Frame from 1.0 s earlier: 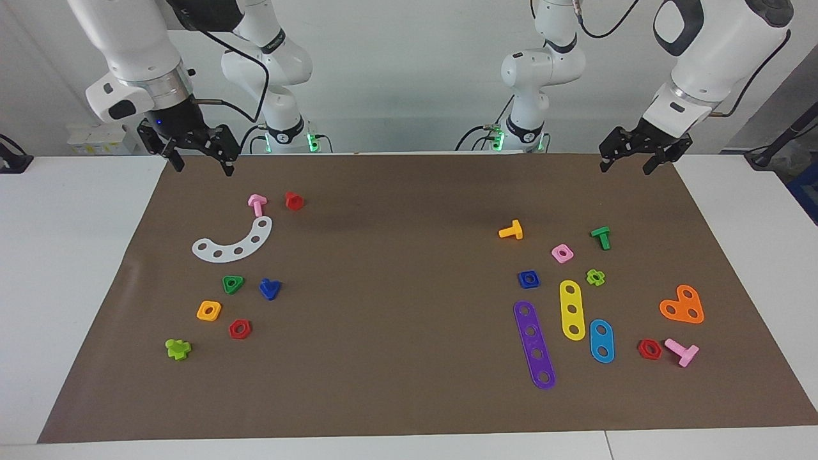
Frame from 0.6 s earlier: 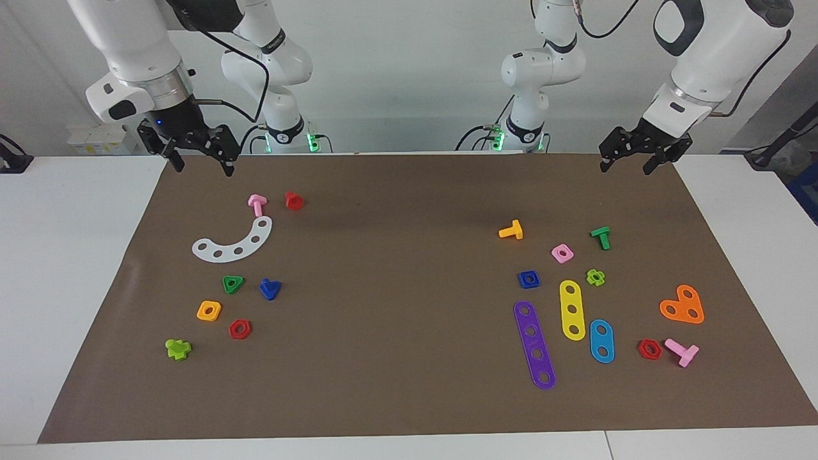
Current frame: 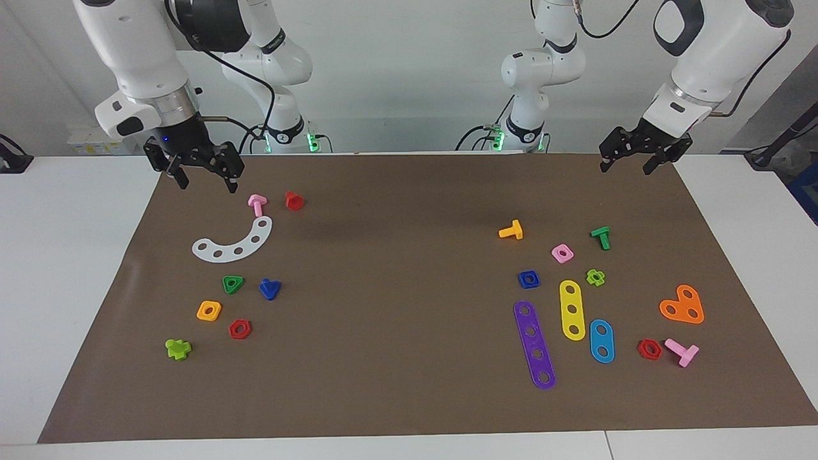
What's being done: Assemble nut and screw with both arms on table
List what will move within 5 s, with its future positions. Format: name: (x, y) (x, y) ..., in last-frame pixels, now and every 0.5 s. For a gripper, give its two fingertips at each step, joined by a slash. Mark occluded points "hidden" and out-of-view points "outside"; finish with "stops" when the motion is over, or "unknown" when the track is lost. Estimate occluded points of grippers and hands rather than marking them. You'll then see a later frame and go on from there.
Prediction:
blue screw: (270, 289) (270, 289) (270, 289) (270, 289) (270, 289) (283, 288) (322, 283) (370, 267) (403, 262) (410, 263) (410, 263)
blue square nut: (528, 279) (528, 279) (528, 279) (528, 279) (528, 279) (528, 279) (528, 279) (528, 279) (528, 280) (522, 280) (484, 271)
robot's left gripper: (606, 168)/(646, 170) (606, 167)/(646, 169) (614, 167)/(653, 168) (593, 177)/(632, 179) (558, 234)/(592, 232) (541, 268)/(572, 265) (517, 276)/(546, 273) (516, 278)/(539, 275) (519, 278)/(534, 276) (517, 279)/(532, 276) (480, 272)/(496, 269)
robot's right gripper: (186, 184)/(232, 188) (208, 228)/(248, 231) (229, 267)/(265, 269) (245, 283)/(276, 284) (257, 287)/(279, 288) (265, 289)/(272, 289) (309, 284)/(316, 284) (371, 264)/(378, 264) (402, 257)/(409, 257) (404, 260)/(417, 262) (356, 251)/(392, 259)

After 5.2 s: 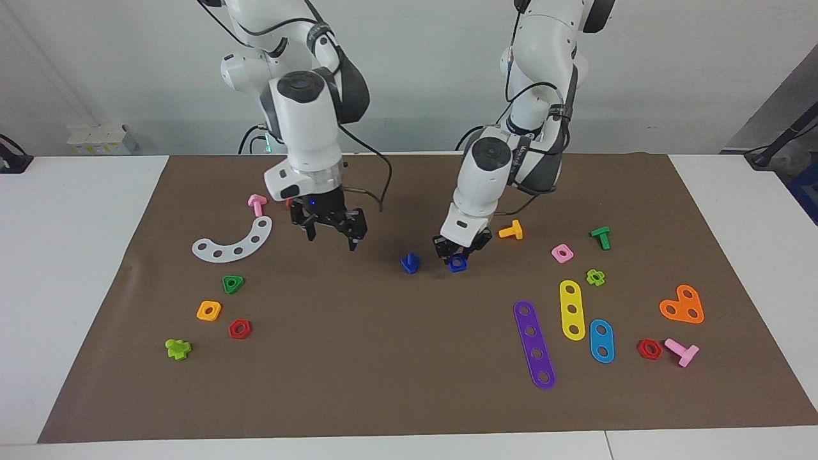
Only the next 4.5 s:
blue square nut: (456, 263) (420, 248) (414, 253) (413, 257) stops
robot's left gripper: (448, 263)/(464, 259) (407, 247)/(423, 243) (403, 253)/(418, 249) (403, 256)/(418, 252) (401, 258)/(420, 253) (406, 260)/(439, 252) (492, 258)/(528, 252) (599, 229)/(639, 225) (625, 202)/(668, 199) (627, 192)/(670, 190)
robot's right gripper: (316, 239)/(353, 248) (227, 207)/(269, 215) (192, 184)/(236, 191) (192, 182)/(236, 188) (194, 182)/(238, 189) (196, 182)/(239, 188) (192, 182)/(237, 189) (189, 173)/(235, 180) (190, 171)/(237, 174) (196, 171)/(243, 175)

